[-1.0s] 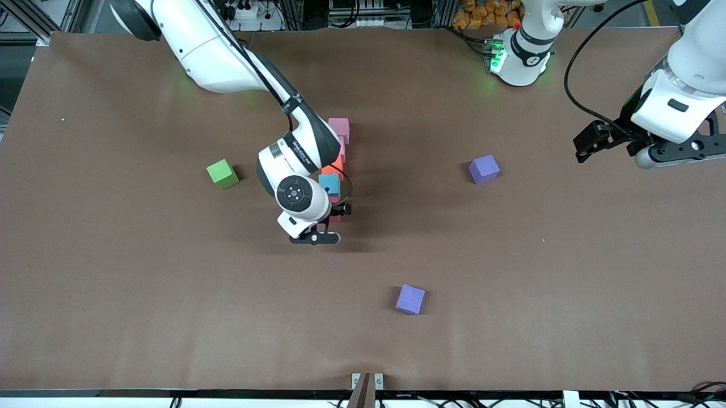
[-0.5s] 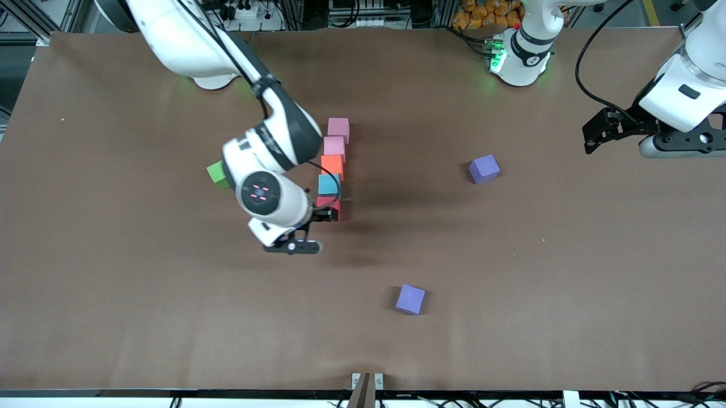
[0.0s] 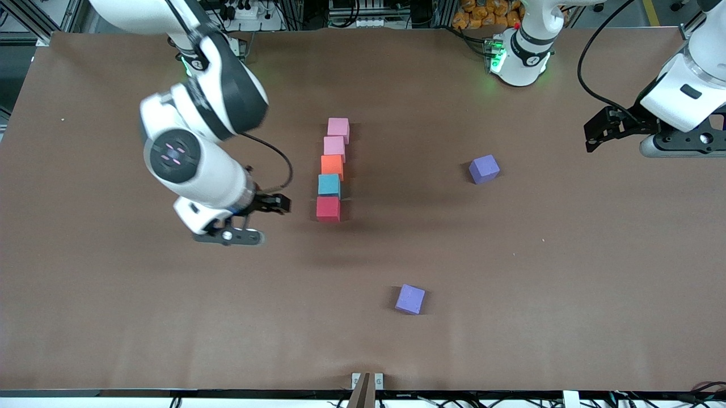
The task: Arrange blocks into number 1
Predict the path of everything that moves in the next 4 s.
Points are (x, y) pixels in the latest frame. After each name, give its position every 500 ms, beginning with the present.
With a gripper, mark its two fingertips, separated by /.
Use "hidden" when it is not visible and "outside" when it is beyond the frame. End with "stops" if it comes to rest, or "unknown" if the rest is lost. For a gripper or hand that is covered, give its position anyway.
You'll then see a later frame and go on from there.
robot's right gripper: (241, 208)/(280, 210) (157, 197)/(199, 199) (93, 178)/(136, 186) (69, 164)/(113, 172) (48, 160)/(94, 162) (49, 160)/(94, 162) (47, 160)/(92, 163) (34, 159)/(78, 164) (35, 159)/(80, 164)

